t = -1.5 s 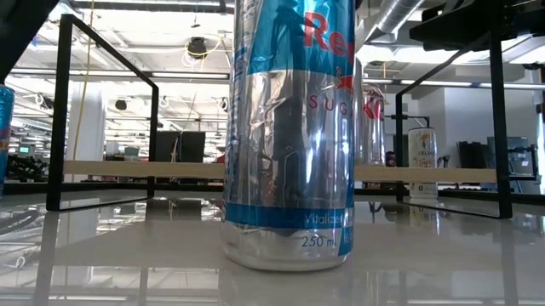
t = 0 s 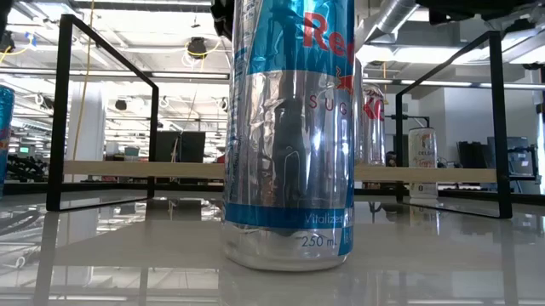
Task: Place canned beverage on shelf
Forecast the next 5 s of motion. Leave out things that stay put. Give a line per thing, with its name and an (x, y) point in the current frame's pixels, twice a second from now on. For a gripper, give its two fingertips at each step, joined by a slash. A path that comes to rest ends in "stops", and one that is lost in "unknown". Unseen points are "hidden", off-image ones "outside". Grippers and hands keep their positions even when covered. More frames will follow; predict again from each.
silver Diet Coke can: (333, 108) (333, 108) (333, 108) (343, 108) (353, 107) (358, 106) (366, 107) (382, 106) (385, 106) (387, 107) (389, 107)
robot's left gripper: (267, 69)/(267, 69) (281, 103)/(281, 103) (304, 107)/(304, 107) (311, 101)/(311, 101) (314, 97)/(314, 97) (321, 91)/(321, 91) (328, 84)/(328, 84) (343, 97)/(343, 97) (348, 90)/(348, 90) (350, 87)/(350, 87) (353, 83)/(353, 83)
robot's right gripper: outside (369, 24)/(368, 24) (339, 67)/(338, 67) (361, 89)/(360, 89) (412, 73)/(411, 73) (418, 65)/(416, 65) (402, 72)/(401, 72) (410, 71)/(409, 70) (404, 61)/(403, 61) (389, 60)/(388, 60) (389, 60)/(387, 60)

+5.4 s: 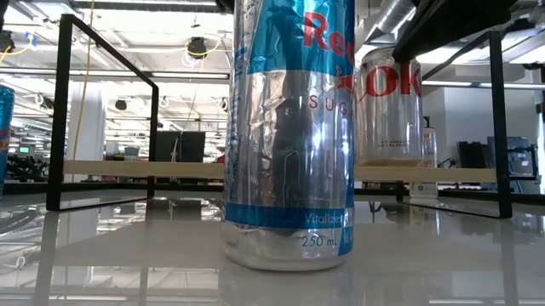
blue and silver Red Bull can: (290, 129) (290, 129) (290, 129) (290, 129) (290, 129) (290, 129) (291, 117) (298, 73) (298, 74) (298, 87) (299, 99)
robot's left gripper: (316, 47)/(316, 47) outside outside outside outside (332, 5)/outside (324, 10)/outside outside (318, 21)/(300, 1) (319, 45)/(305, 31) (315, 64)/(299, 51)
robot's right gripper: (393, 60)/(391, 60) (388, 54)/(387, 54) (381, 49)/(380, 49) (382, 51)/(381, 50) (383, 52)/(382, 52) (383, 53)/(382, 53) (383, 56)/(382, 55) (383, 56)/(382, 56) (386, 58)/(385, 58) stops

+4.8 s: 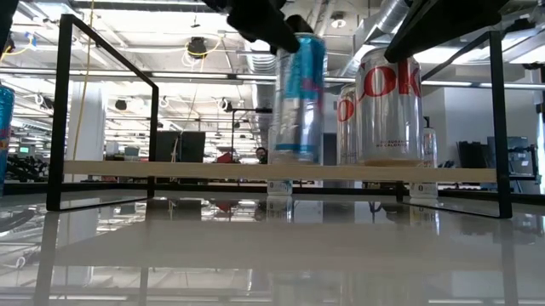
blue and silver Red Bull can: (299, 99) (299, 100) (299, 102) (299, 102) (299, 102) (299, 102) (299, 102) (299, 102) (299, 102) (300, 102) (307, 90)
robot's left gripper: (315, 62)/(300, 48) (315, 71)/(299, 51) (332, 35)/(316, 2) (316, 15)/outside (276, 46)/(299, 14) (285, 59)/(315, 31) (290, 63)/(321, 34) (291, 64)/(323, 36) (293, 78)/(324, 55) (297, 75)/(315, 60) (308, 59)/(318, 50)

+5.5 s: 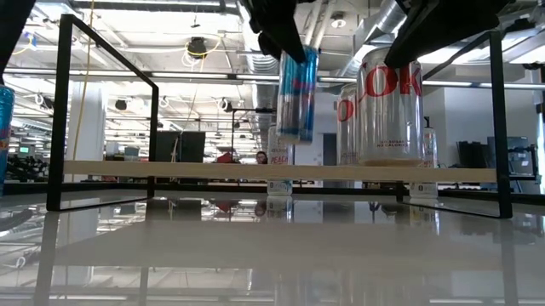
blue and silver Red Bull can: (297, 94) (299, 108) (294, 115) (290, 121) stops
robot's left gripper: (302, 69)/(303, 60) (304, 82)/(302, 72) (301, 85)/(299, 75) (297, 98)/(295, 89) (297, 99)/(296, 87) (304, 70)/(304, 55) (224, 36)/(222, 10) (113, 25)/(103, 2) (26, 82)/(3, 66) (31, 87)/(4, 75) (24, 86)/outside
robot's right gripper: (386, 66)/(385, 66) (388, 79)/(387, 78) (388, 78)/(387, 78) (387, 78)/(386, 78) (387, 78)/(386, 78) (387, 78)/(386, 78) (386, 77)/(385, 76) (386, 73)/(385, 73) (371, 81)/(370, 80) stops

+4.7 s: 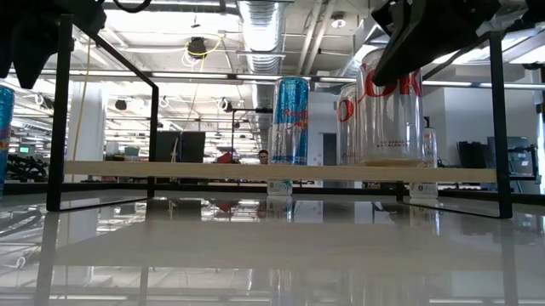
blue and silver Red Bull can: (290, 122) (290, 122) (290, 122) (290, 122) (290, 122) (290, 122) (290, 122) (290, 122) (298, 121) (302, 121) (302, 121)
silver Diet Coke can: (390, 107) (390, 107) (390, 107) (390, 107) (390, 107) (390, 107) (390, 107) (390, 107) (401, 108) (409, 108) (409, 108)
blue and silver Red Bull can: (3, 140) (3, 140) hidden hidden hidden (17, 180) (18, 180) stops
wooden shelf with black metal frame: (279, 153) (279, 153) (279, 153) (279, 153) (279, 153) (279, 153) (279, 153) (279, 153) (288, 153) (294, 153) (294, 153)
robot's left gripper: (28, 87)/(1, 75) (19, 85)/outside outside outside (16, 103)/(21, 75) (4, 106)/outside (1, 108)/outside outside outside outside outside
robot's right gripper: (374, 83)/(373, 83) (374, 83)/(373, 83) (374, 83)/(373, 83) (372, 82)/(371, 82) (374, 81)/(372, 81) outside outside (259, 24)/(257, 25) (258, 27)/(257, 28) (262, 27)/(260, 28) (262, 29)/(261, 30)

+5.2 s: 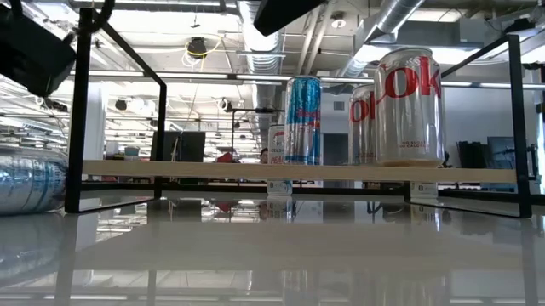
blue and silver Red Bull can: (22, 180) (32, 180) (44, 180) (45, 180) (26, 173) (44, 94) (77, 27) hidden hidden hidden hidden
robot's left gripper: outside outside outside outside outside outside (99, 48)/(104, 26) outside outside outside outside
robot's right gripper: (263, 29)/(261, 30) (263, 30)/(262, 31) (262, 32)/(260, 33) (264, 33)/(263, 34) (264, 34)/(263, 35) (278, 40)/(276, 40) outside outside outside (174, 89)/(173, 90) (154, 152)/(154, 151)

